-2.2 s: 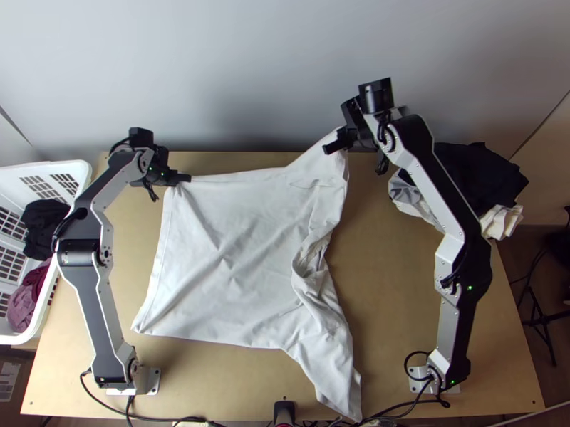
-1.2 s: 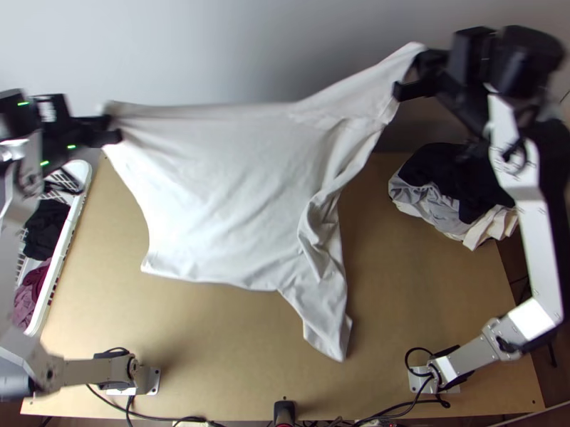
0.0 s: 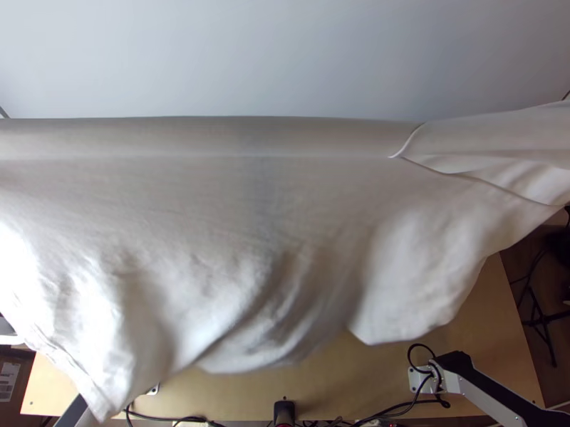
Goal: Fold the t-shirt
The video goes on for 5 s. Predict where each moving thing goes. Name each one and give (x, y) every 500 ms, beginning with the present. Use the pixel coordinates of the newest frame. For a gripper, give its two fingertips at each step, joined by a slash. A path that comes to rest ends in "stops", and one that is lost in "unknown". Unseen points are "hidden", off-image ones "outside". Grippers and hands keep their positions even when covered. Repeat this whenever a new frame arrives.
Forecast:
white t-shirt: (258, 236) (258, 235) (262, 244) (257, 235) (250, 228) (247, 224) (243, 223) (242, 227) (242, 234) (241, 240) (240, 244)
robot's left gripper: outside (53, 150)/(53, 150) (124, 179)/(125, 179) (140, 155)/(140, 155) (155, 147)/(156, 147) (161, 146)/(161, 146) (159, 143)/(159, 143) (154, 154)/(154, 154) (150, 167)/(150, 167) (150, 180)/(150, 180) (149, 197)/(149, 197)
robot's right gripper: outside (512, 95)/(513, 94) (400, 120)/(400, 120) (372, 108)/(373, 107) (358, 107)/(359, 107) (348, 108)/(349, 108) (338, 118)/(338, 118) (332, 128)/(333, 128) (324, 155)/(324, 155) (323, 181)/(323, 181) (328, 210)/(329, 210)

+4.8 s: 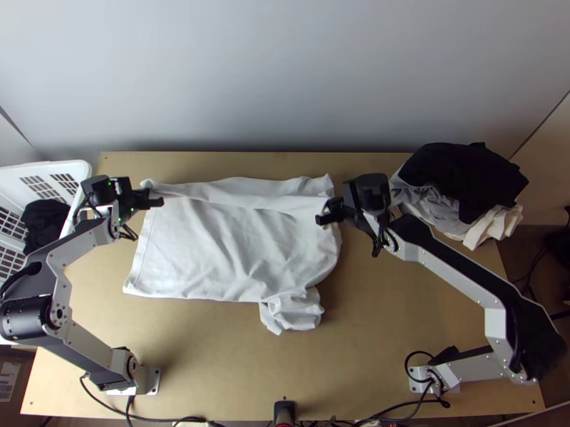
robot's left gripper: (147, 190)/(147, 190) (152, 204)/(152, 204) (146, 212)/(146, 212) (146, 218)/(146, 218) (136, 234)/(162, 234) (123, 271)/(151, 274) (121, 290)/(147, 294) (135, 291)/(135, 291) (133, 289)/(133, 289) (128, 279)/(128, 279) (123, 269)/(123, 269)
robot's right gripper: (325, 200)/(326, 200) (333, 218)/(333, 217) (338, 229)/(339, 229) (338, 241)/(339, 241) (327, 253)/(354, 239) (329, 258)/(355, 243) (326, 291)/(348, 269) (322, 329)/(339, 301) (307, 337)/(316, 317) (314, 309)/(314, 309) (325, 268)/(325, 268)

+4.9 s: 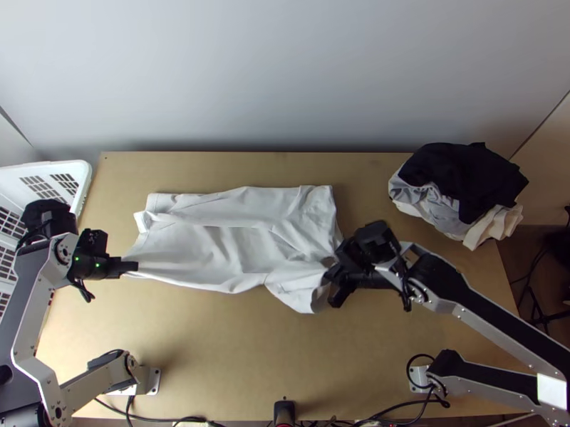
white t-shirt: (246, 242) (248, 230) (246, 225) (244, 220) (246, 212) stops
robot's left gripper: (124, 271)/(124, 271) (122, 251)/(122, 251) (124, 221)/(124, 221) (128, 196)/(128, 196) (140, 182)/(140, 182) (150, 180)/(150, 180) (142, 183)/(165, 180) (139, 203)/(163, 199) (140, 209)/(164, 205) (151, 211)/(172, 207) (172, 207)/(175, 207)
robot's right gripper: (323, 275)/(323, 275) (333, 244)/(333, 244) (331, 210)/(331, 210) (328, 185)/(328, 184) (329, 166)/(329, 166) (329, 172)/(329, 171) (314, 180)/(337, 168) (294, 174)/(318, 156) (273, 218)/(293, 197) (274, 227)/(294, 207) (281, 226)/(302, 209)

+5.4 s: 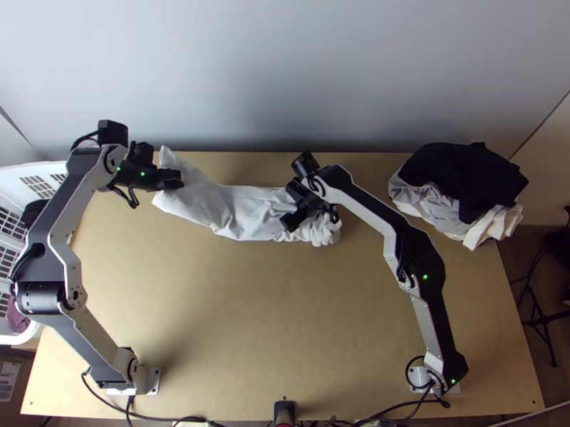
white t-shirt: (248, 206) (262, 204) (279, 204) (291, 207) (293, 208) (293, 209) stops
robot's left gripper: (180, 186)/(182, 185) (210, 176)/(212, 175) (262, 171)/(264, 171) (300, 189)/(302, 190) (294, 184)/(296, 184) (299, 196)/(314, 200) (252, 175)/(272, 176) (232, 198)/(252, 198) (244, 201)/(264, 202) (261, 207)/(280, 210) (263, 214)/(283, 218)
robot's right gripper: (287, 229)/(307, 212) (288, 208)/(311, 191) (315, 204)/(342, 187) (336, 213)/(364, 198) (338, 219)/(366, 204) (338, 220)/(366, 204) (315, 215)/(340, 197) (265, 221)/(287, 202) (312, 225)/(336, 209) (304, 213)/(329, 195) (294, 222)/(316, 206)

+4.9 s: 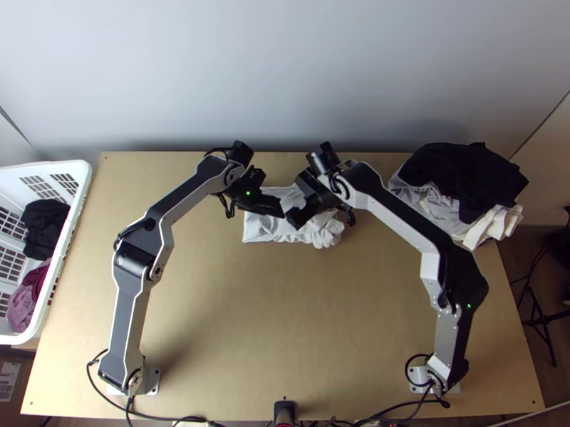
white t-shirt: (296, 212) (297, 212) (297, 212) (297, 212) (297, 212) (298, 211) (299, 210) (312, 204) (376, 168) (452, 140) (506, 153)
robot's left gripper: (264, 214)/(283, 218) (260, 213)/(280, 217) (259, 205)/(279, 209) (254, 198)/(275, 203) (253, 197)/(274, 202) (252, 197)/(273, 202) (246, 192)/(268, 196) (216, 176)/(238, 178) (176, 180)/(199, 177) (153, 195)/(177, 190) (147, 204)/(171, 198)
robot's right gripper: (286, 220)/(309, 203) (326, 231)/(348, 217) (321, 226)/(342, 205) (294, 237)/(305, 207) (292, 242)/(300, 212) (288, 242)/(296, 213) (294, 224)/(295, 221) (300, 200)/(302, 198) (363, 148)/(367, 147) (528, 102)/(532, 102) outside

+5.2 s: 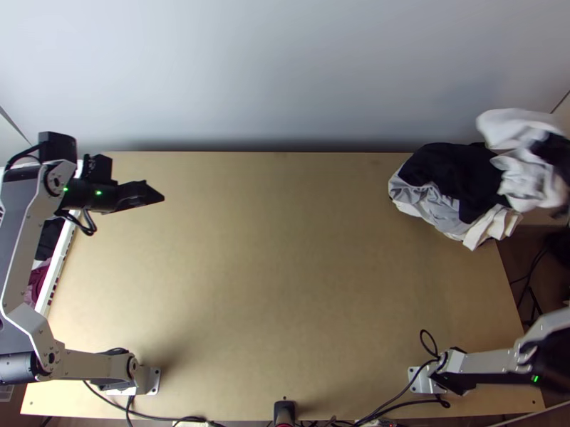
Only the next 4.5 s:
white t-shirt: (527, 158) (486, 153) (486, 160) (486, 168) (487, 176) (487, 186) (485, 184) stops
robot's left gripper: (139, 205)/(163, 199) (117, 213)/(140, 206) (120, 214)/(143, 207) (126, 212)/(149, 206) (133, 220)/(156, 214) (141, 232)/(165, 226) (143, 229)/(167, 224) (137, 211)/(166, 212) (104, 207)/(142, 210) (97, 240)/(137, 244)
robot's right gripper: (541, 129)/(544, 130) (470, 126)/(472, 127) (463, 172)/(487, 177) (480, 146)/(513, 154) (445, 144)/(474, 151) (435, 184)/(462, 190) (441, 166)/(471, 174) (445, 129)/(481, 132) (403, 181)/(439, 175) (403, 245)/(442, 234)

